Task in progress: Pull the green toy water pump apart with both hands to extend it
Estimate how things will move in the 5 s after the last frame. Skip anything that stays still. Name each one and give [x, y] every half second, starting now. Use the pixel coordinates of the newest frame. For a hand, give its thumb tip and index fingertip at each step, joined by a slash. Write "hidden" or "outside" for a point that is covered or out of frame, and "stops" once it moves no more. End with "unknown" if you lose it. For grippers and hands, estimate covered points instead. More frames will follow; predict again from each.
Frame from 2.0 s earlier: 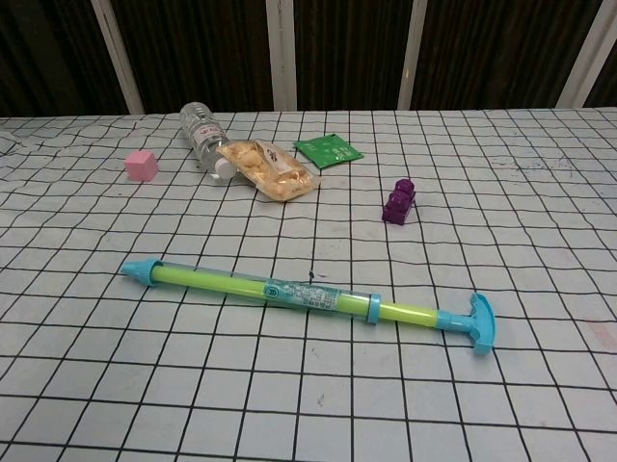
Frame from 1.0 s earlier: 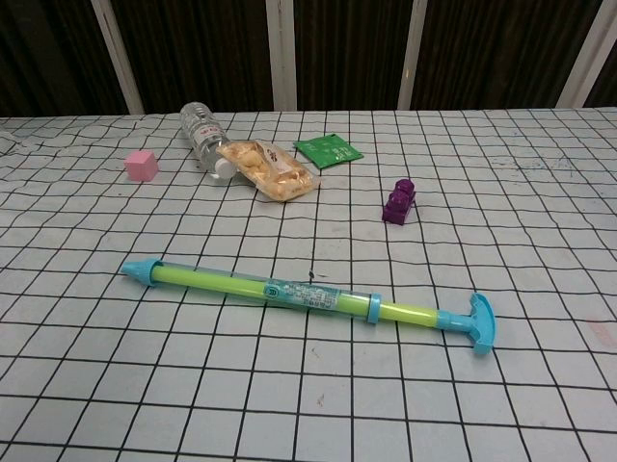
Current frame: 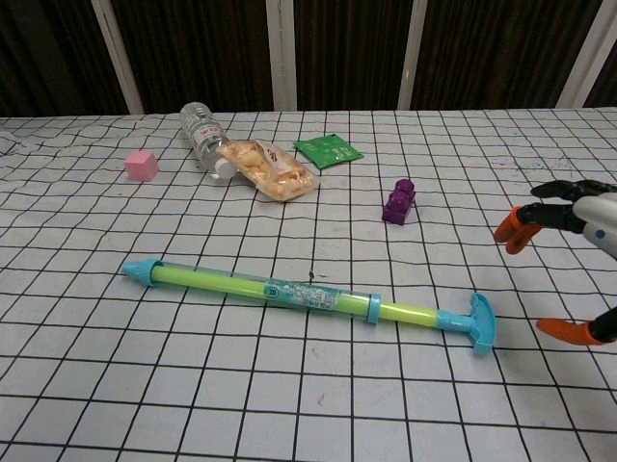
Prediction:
green and blue toy water pump: [310, 296] [310, 296] [310, 296] [310, 296] [310, 297] [312, 296] [317, 286] [319, 283] [322, 283] [328, 285] [333, 284]
left robot hand: outside outside outside outside outside outside outside outside [54, 249]/[98, 177] [126, 284]/[157, 226] [165, 301]/[188, 252]
right robot hand: [538, 324]/[498, 239] [487, 342]/[466, 284] [448, 349]/[432, 298] [445, 345]/[434, 299] [435, 341]/[430, 310] [438, 327]/[433, 304] [447, 302]/[441, 282] [449, 297]/[443, 276] [453, 296]/[447, 276] [459, 299]/[453, 278] [465, 297]/[458, 276]

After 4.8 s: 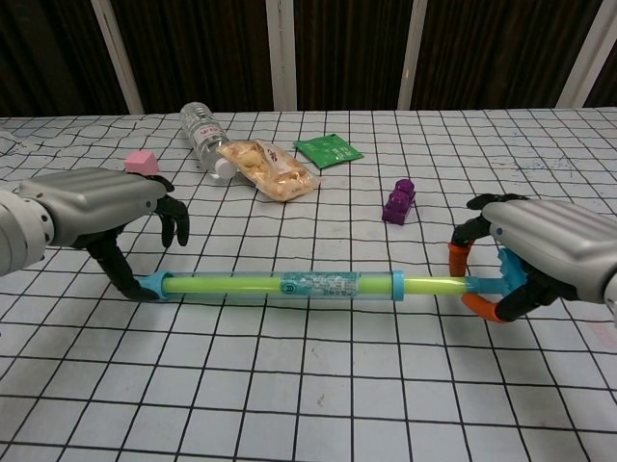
green and blue toy water pump: [333, 285] [335, 283] [334, 281] [333, 277] [328, 269] [316, 261] [295, 238] [295, 224] [307, 215] [320, 212] [360, 250]
left robot hand: [156, 297]/[183, 244] [178, 306]/[195, 265] [190, 301]/[199, 272] [191, 294]/[196, 269] [168, 287]/[174, 260] [124, 283]/[130, 259] [69, 259]/[75, 236] [46, 244]/[52, 222] [43, 236]/[49, 214] [50, 237]/[55, 215] [50, 258]/[85, 204]
right robot hand: [464, 297]/[458, 277] [466, 295]/[459, 275] [466, 292]/[460, 273] [469, 288]/[462, 268] [481, 279]/[475, 258] [504, 267]/[498, 245] [530, 247]/[525, 226] [554, 236]/[549, 216] [579, 227]/[573, 206] [598, 221]/[591, 201] outside

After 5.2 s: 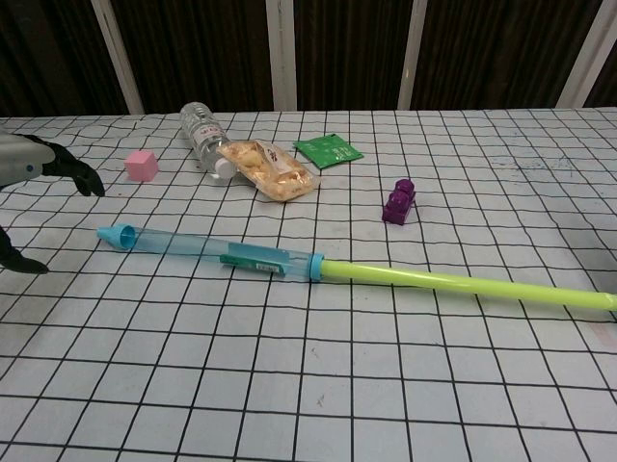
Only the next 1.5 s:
left robot hand: [46, 270]/[101, 194] [26, 250]/[67, 165] [0, 226]/[19, 137] outside

